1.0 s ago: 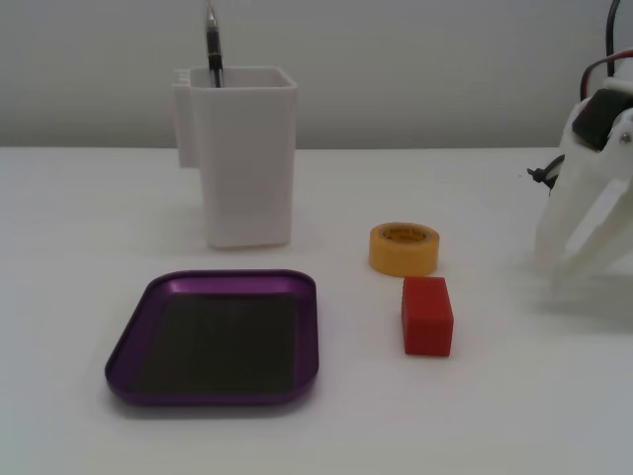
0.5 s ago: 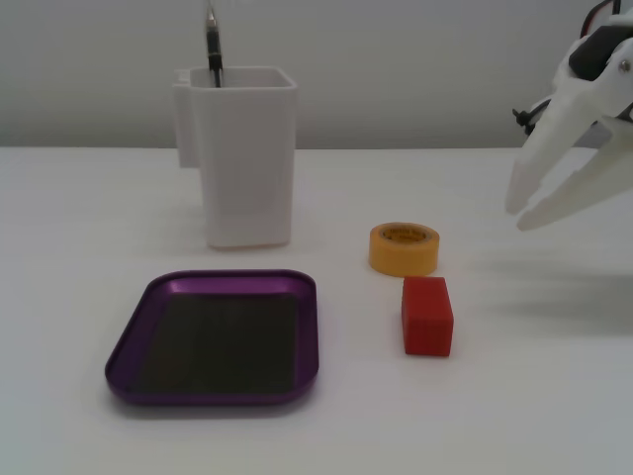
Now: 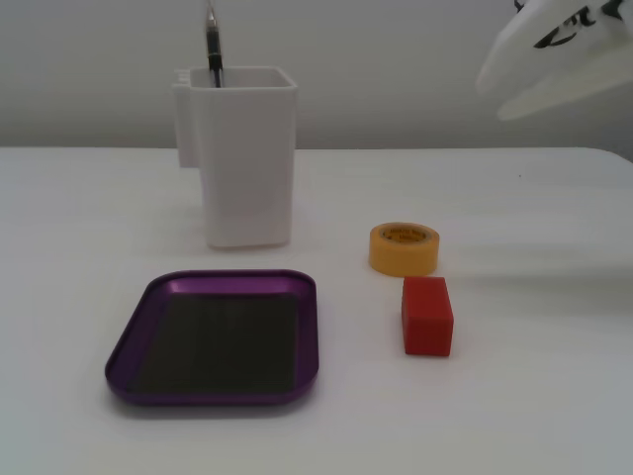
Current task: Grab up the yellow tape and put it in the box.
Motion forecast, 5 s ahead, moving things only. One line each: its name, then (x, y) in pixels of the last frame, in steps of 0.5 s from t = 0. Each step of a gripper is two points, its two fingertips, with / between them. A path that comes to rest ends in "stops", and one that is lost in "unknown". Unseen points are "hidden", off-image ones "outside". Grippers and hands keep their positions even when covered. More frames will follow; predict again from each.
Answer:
yellow tape roll: (404, 249) (404, 249) (404, 249) (404, 249) (407, 249) (424, 249) (446, 193) (383, 196) (275, 256) (234, 289) (230, 299)
white robot gripper: (481, 93)/(500, 118) (437, 191)/(501, 198) (414, 222)/(481, 225) (401, 222)/(466, 228) (418, 243)/(477, 249) (435, 253)/(466, 264) (462, 197)/(488, 212) (404, 201)/(429, 221) (291, 260)/(322, 277) (248, 292)/(280, 305) (198, 141)/(276, 150)

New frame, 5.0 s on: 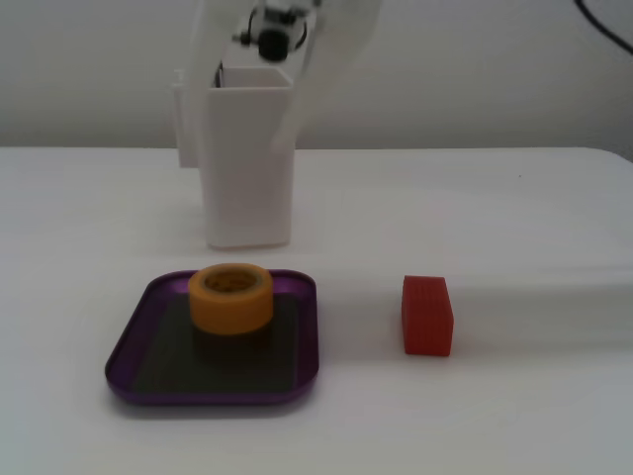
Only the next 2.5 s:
white robot gripper: (198, 141)/(276, 150) outside outside (496, 245)/(554, 283) (512, 256)/(553, 284) (533, 268)/(552, 285)

